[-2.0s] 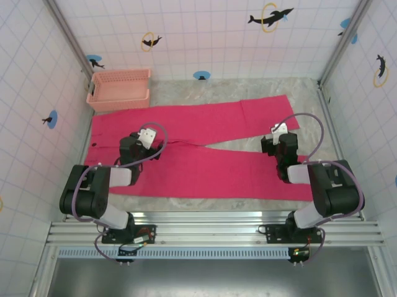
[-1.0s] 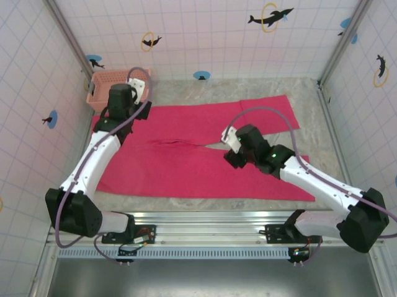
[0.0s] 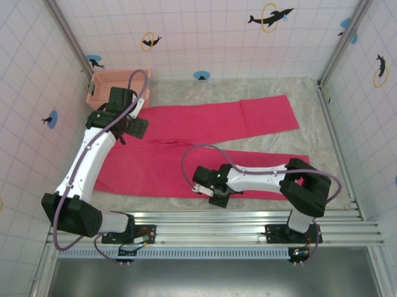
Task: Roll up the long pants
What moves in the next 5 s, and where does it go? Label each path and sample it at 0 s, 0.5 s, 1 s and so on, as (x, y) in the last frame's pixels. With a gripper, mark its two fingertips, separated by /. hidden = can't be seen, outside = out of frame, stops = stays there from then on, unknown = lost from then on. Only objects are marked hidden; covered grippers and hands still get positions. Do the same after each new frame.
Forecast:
pink long pants: (195, 150) (195, 147) (194, 144) (194, 143) (194, 142) (194, 141) (196, 142) (195, 140) (194, 140) (193, 136) (192, 129)
robot's left gripper: (118, 117)/(141, 126) (120, 134)/(141, 143) (127, 148)/(146, 159) (150, 154)/(165, 169) (163, 162)/(174, 177) (167, 169)/(167, 169) (159, 146)/(159, 147) (160, 140)/(160, 140) (157, 135)/(158, 135) (152, 129)/(153, 129) (156, 114)/(156, 114)
robot's right gripper: (218, 202)/(221, 193) (218, 191)/(218, 191) (218, 161)/(219, 160) (217, 152)/(217, 151) (218, 144)/(219, 144) (221, 142)/(221, 142) (228, 155)/(237, 146) (228, 187)/(236, 175) (235, 188)/(241, 180) (254, 164)/(254, 164) (264, 119)/(264, 119)

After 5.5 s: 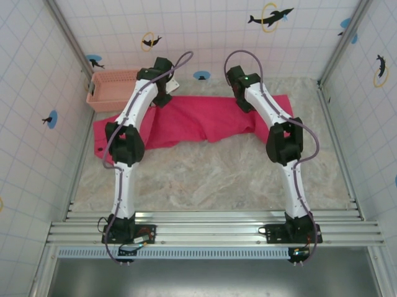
robot's left gripper: (158, 101)/(158, 101) (150, 107)/(156, 113) (144, 102)/(158, 116) (142, 96)/(158, 110) (143, 98)/(158, 111) (144, 101)/(159, 114) (144, 102)/(159, 115) (144, 102)/(160, 115) (143, 106)/(159, 119) (136, 111)/(152, 123) (136, 111)/(152, 123)
robot's right gripper: (256, 104)/(257, 103) (263, 106)/(274, 100) (276, 125)/(288, 128) (265, 133)/(273, 140) (268, 136)/(275, 145) (268, 140)/(274, 150) (267, 136)/(267, 137) (292, 84)/(293, 84) (288, 106)/(289, 106) (296, 103)/(297, 104) (294, 96)/(303, 101)

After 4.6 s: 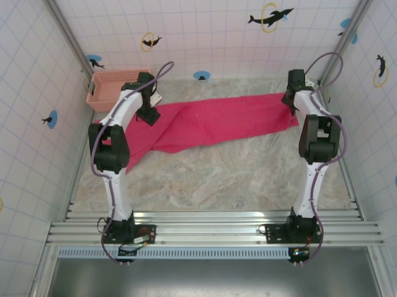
pink long pants: (191, 128) (192, 128) (192, 128) (193, 129) (199, 136) (206, 146) (208, 150) stops
robot's left gripper: (135, 110)/(152, 122) (136, 113)/(152, 124) (133, 116)/(150, 126) (138, 128)/(155, 137) (138, 140)/(155, 149) (149, 156)/(166, 166) (139, 144)/(152, 163) (155, 162)/(161, 174) (155, 175)/(160, 184) (152, 175)/(154, 179) (154, 180)/(154, 180)
robot's right gripper: (296, 102)/(297, 103) (295, 99)/(305, 105) (265, 99)/(284, 102) (253, 109)/(271, 111) (260, 127)/(280, 126) (277, 138)/(299, 137) (279, 133)/(301, 133) (280, 128)/(302, 130) (283, 121)/(304, 122) (282, 121)/(303, 122) (284, 117)/(306, 118)

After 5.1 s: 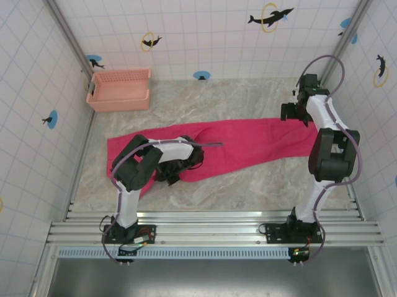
robot's left gripper: (154, 180)/(154, 180) (154, 151)/(154, 151) (134, 143)/(134, 144) (133, 129)/(138, 134) (118, 113)/(132, 127) (122, 113)/(141, 126) (181, 127)/(198, 139) (191, 129)/(207, 141) (194, 128)/(210, 139) (193, 131)/(209, 142) (195, 135)/(210, 146)
robot's right gripper: (284, 117)/(306, 118) (273, 126)/(295, 126) (252, 133)/(272, 130) (235, 141)/(255, 136) (231, 145)/(250, 139) (240, 138)/(261, 134) (306, 146)/(326, 160) (315, 155)/(327, 173) (324, 136)/(333, 154) (319, 134)/(325, 146) (317, 147)/(317, 148)

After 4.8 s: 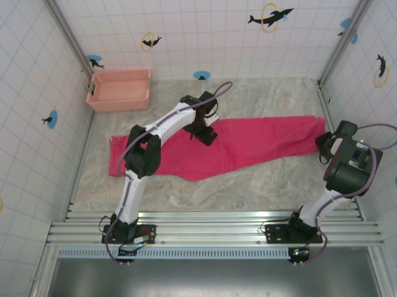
pink long pants: (212, 148) (214, 148) (217, 148) (219, 147) (220, 144) (215, 143) (205, 146) (194, 148) (186, 148) stops
robot's left gripper: (194, 133)/(210, 145) (201, 135)/(216, 145) (223, 140)/(239, 144) (237, 154)/(254, 155) (251, 147)/(267, 145) (221, 128)/(237, 125) (132, 136)/(151, 128) (115, 152)/(132, 140) (117, 169)/(133, 154) (117, 164)/(132, 149) (114, 161)/(129, 146)
robot's right gripper: (318, 141)/(320, 146) (322, 135)/(323, 137) (324, 124)/(325, 126) (329, 104)/(331, 106) (318, 98)/(320, 99) (290, 97)/(292, 98) (229, 97)/(231, 97) (179, 106)/(180, 106) (148, 118)/(150, 117) (138, 148)/(140, 147) (142, 151)/(156, 149)

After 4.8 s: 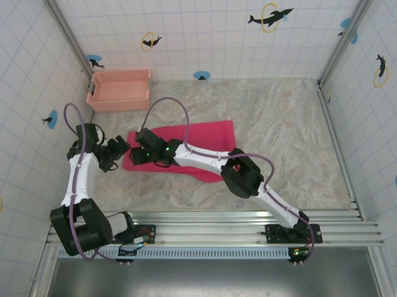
pink long pants: (184, 150) (184, 150) (185, 150) (189, 149) (208, 143) (215, 138) (209, 139) (207, 140) (207, 140) (206, 140) (203, 139)
robot's left gripper: (114, 161)/(129, 146) (118, 157)/(133, 143) (147, 155)/(164, 145) (154, 150)/(172, 143) (184, 124)/(202, 119) (205, 112)/(221, 107) (196, 112)/(213, 108) (154, 95)/(176, 103) (160, 135)/(178, 150) (163, 149)/(179, 165) (168, 156)/(181, 175)
robot's right gripper: (132, 156)/(145, 153) (205, 113)/(221, 113) (232, 145)/(246, 146) (229, 152)/(229, 152) (240, 166)/(241, 166) (212, 176)/(217, 176) (205, 173)/(221, 171) (225, 178)/(235, 160) (234, 182)/(237, 166) (233, 179)/(235, 171) (219, 179)/(220, 177)

